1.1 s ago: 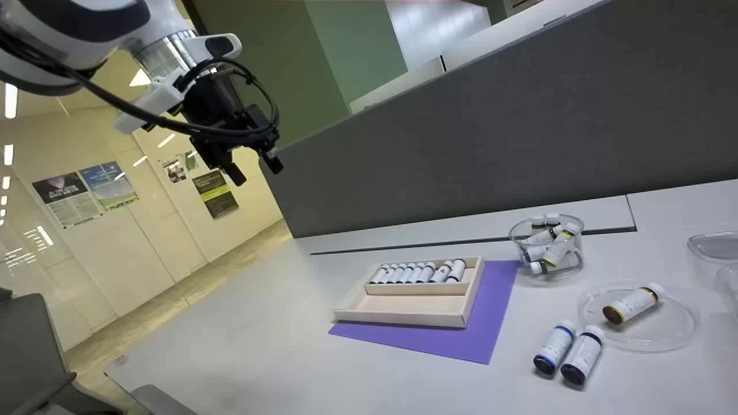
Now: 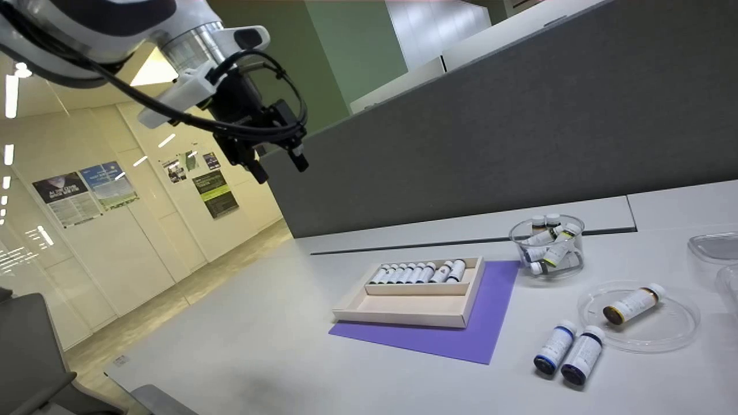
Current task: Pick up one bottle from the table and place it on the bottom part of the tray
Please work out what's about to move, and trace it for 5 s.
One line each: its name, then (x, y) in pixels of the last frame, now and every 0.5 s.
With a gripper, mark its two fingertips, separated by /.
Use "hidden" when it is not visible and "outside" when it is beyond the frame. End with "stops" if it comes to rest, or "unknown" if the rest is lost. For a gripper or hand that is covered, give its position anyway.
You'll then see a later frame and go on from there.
blue bottle with white label: (555, 347) (555, 347) (555, 347) (555, 347) (555, 347) (555, 347) (555, 347) (552, 345) (540, 339) (508, 312) (475, 284)
black two-finger gripper: (263, 181)/(303, 169) (360, 184)/(413, 166) (385, 189)/(440, 170) (403, 199)/(459, 183) (447, 235)/(508, 228) (492, 282)/(559, 290) (513, 314)/(584, 332) (506, 320)/(570, 343) (504, 329)/(553, 351) (482, 308)/(518, 322) (460, 286)/(483, 292)

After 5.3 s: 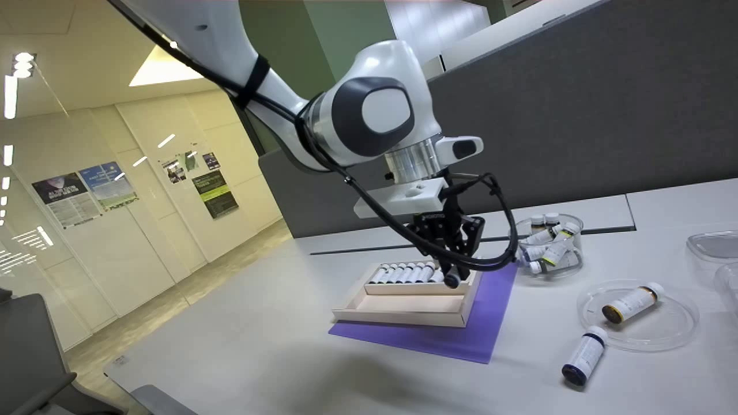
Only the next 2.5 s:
blue bottle with white label: (458, 270) (439, 283) (427, 294) (426, 298) stops
black two-finger gripper: (449, 274)/(465, 277) (429, 287)/(445, 290) (417, 297)/(433, 300) (415, 297)/(434, 298) (414, 284)/(443, 284) (413, 271)/(451, 270)

